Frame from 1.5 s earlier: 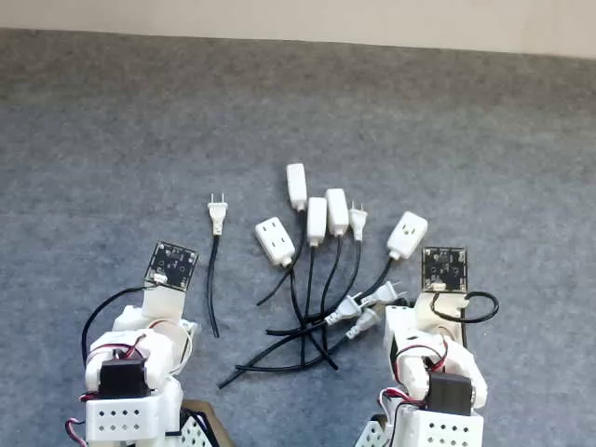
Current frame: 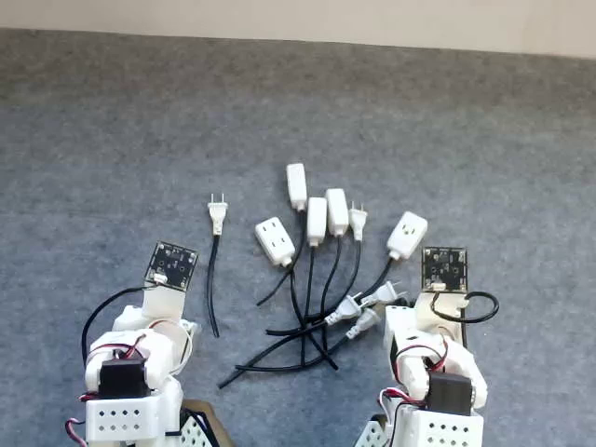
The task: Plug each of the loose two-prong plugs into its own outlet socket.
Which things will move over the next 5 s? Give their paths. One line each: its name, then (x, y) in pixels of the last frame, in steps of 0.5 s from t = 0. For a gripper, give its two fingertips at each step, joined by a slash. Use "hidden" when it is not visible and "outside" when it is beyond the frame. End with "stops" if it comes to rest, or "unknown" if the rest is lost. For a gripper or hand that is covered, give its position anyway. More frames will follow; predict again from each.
left gripper: (166, 315)/(173, 317) (166, 315)/(173, 317) (166, 315)/(173, 317) (166, 315)/(173, 317) (174, 313)/(181, 315) (205, 305)/(212, 309) (190, 290)/(199, 291) (128, 230)/(148, 224) (157, 205)/(179, 211) (269, 228)/(300, 239) (259, 239)/(296, 246)
right gripper: (402, 300)/(413, 301) (402, 300)/(413, 301) (402, 300)/(413, 301) (403, 297)/(413, 298) (405, 283)/(418, 285) (412, 262)/(426, 264) (428, 224)/(445, 226) (424, 244)/(441, 247) (415, 292)/(429, 294) (412, 298)/(426, 300) (412, 298)/(426, 300)

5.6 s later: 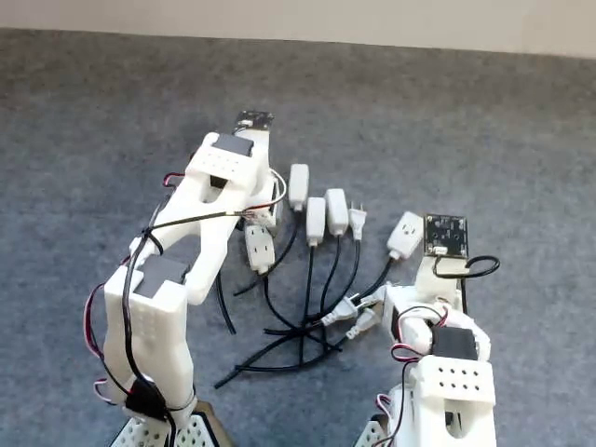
white multi-outlet socket with black cord: (260, 248) (253, 254) (255, 257) (258, 259) (260, 261) (262, 264) (262, 264) (258, 250) (251, 229) hidden (260, 225)
white socket with black cord: (298, 186) (298, 186) (298, 186) (298, 186) (298, 186) hidden (298, 186) (297, 179) (273, 143) (261, 134) (300, 182)
white two-prong plug with black cord: (341, 312) (340, 314) (341, 317) (341, 320) (342, 322) (342, 322) (342, 322) (337, 324) (331, 326) stops
left gripper: (240, 235)/(276, 238) (235, 239)/(263, 242) (238, 237)/(263, 242) (242, 234)/(264, 242) (244, 240)/(268, 248) (250, 258)/(283, 268) (242, 256)/(292, 268) (241, 247)/(288, 264) (223, 197)/(247, 216) (212, 180)/(233, 203) (239, 220)/(257, 249)

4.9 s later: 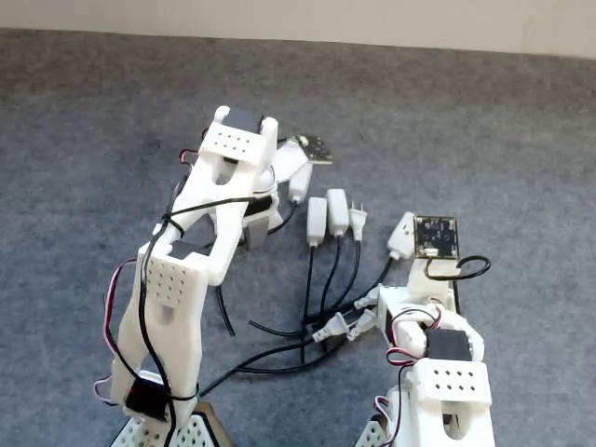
white multi-outlet socket with black cord: (260, 224) (262, 227) (265, 229) (266, 231) (261, 218) (258, 212) (258, 206) (259, 200) (201, 242) (178, 291) (178, 314)
left gripper: (238, 220)/(256, 249) (244, 220)/(261, 249) (249, 220)/(267, 249) (252, 220)/(270, 250) (250, 203)/(269, 228) (238, 187)/(255, 209) (238, 192)/(254, 216) (237, 197)/(253, 223) (176, 239)/(187, 269) (157, 283)/(165, 313) (155, 292)/(165, 318)

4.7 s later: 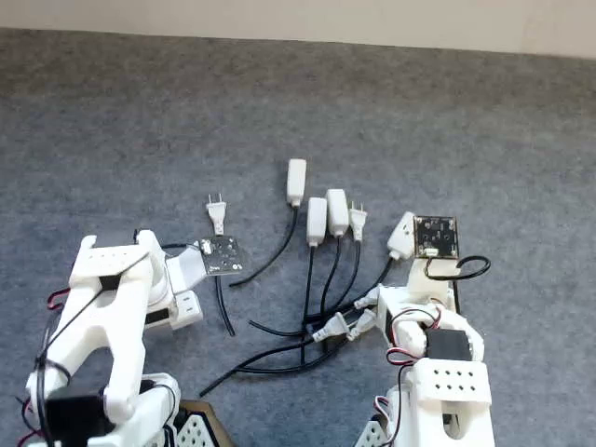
white two-prong plug with black cord: (216, 214) (216, 214) (216, 214) (216, 214) (216, 214) hidden hidden hidden hidden hidden (377, 210)
left gripper: (161, 302)/(169, 331) (150, 286)/(163, 310) (140, 270)/(158, 289) (82, 248)/(108, 253) (7, 244)/(53, 240) (0, 250)/(29, 244) (1, 241)/(37, 239) (2, 233)/(45, 233) (23, 231)/(70, 237) (57, 233)/(105, 248) (91, 234)/(140, 258)
right gripper: (406, 300)/(420, 302) (403, 300)/(417, 301) (399, 300)/(414, 300) (356, 253)/(374, 249) (245, 229)/(266, 216) (213, 253)/(240, 237) (211, 245)/(234, 232) (209, 236)/(228, 226) (258, 242)/(277, 237) (341, 258)/(362, 258) (423, 273)/(448, 279)

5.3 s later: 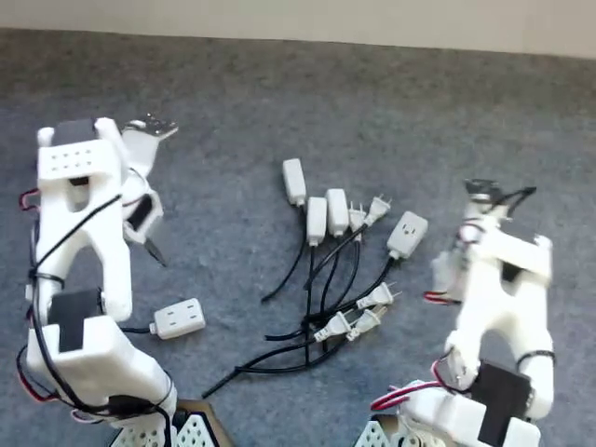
white two-prong plug with black cord: (333, 327) (333, 327) (332, 326) (328, 326) (314, 336) stops
white two-prong plug with black cord: (365, 323) (365, 323) (360, 324) (352, 329) (343, 337) hidden hidden hidden hidden hidden hidden
white two-prong plug with black cord: (377, 297) (377, 297) hidden hidden hidden hidden (371, 279) stops
left gripper: (117, 237)/(166, 265) (128, 240)/(177, 267) (128, 240)/(178, 267) (128, 240)/(179, 265) (128, 242)/(179, 270) (128, 242)/(179, 270) (139, 244)/(187, 272) (178, 254)/(220, 274) (176, 258)/(215, 271) stops
right gripper: (434, 278)/(465, 284) (375, 296)/(410, 296) (359, 317)/(391, 310) (348, 321)/(378, 314) (335, 335)/(358, 328) (339, 333)/(358, 327) (428, 260)/(445, 259) (465, 251)/(480, 245) (448, 262)/(463, 255) (451, 265)/(466, 260) (453, 277)/(468, 275)

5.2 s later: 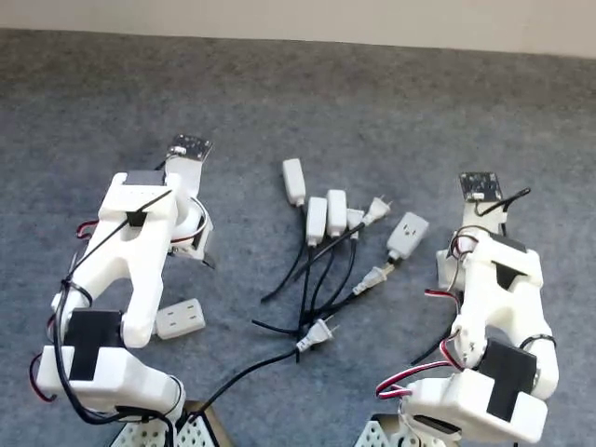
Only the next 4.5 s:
white two-prong plug with black cord: hidden hidden hidden hidden (314, 182) (300, 217) (285, 253) (271, 289) (278, 281) (280, 280)
left gripper: (176, 257)/(215, 269) (176, 260)/(215, 273) (176, 260)/(215, 273) (166, 221)/(210, 232) (156, 183)/(206, 192) (170, 205)/(225, 216) (184, 228)/(245, 240) (197, 251)/(264, 264) (199, 250)/(269, 263) (137, 233)/(205, 237)
right gripper: (453, 282)/(469, 281) (455, 278)/(471, 277) (457, 277)/(473, 277) (383, 234)/(399, 230) (309, 191)/(325, 182) (294, 225)/(310, 215) (279, 260)/(295, 249) (264, 294)/(280, 282) (269, 284)/(285, 271) (274, 284)/(289, 271)

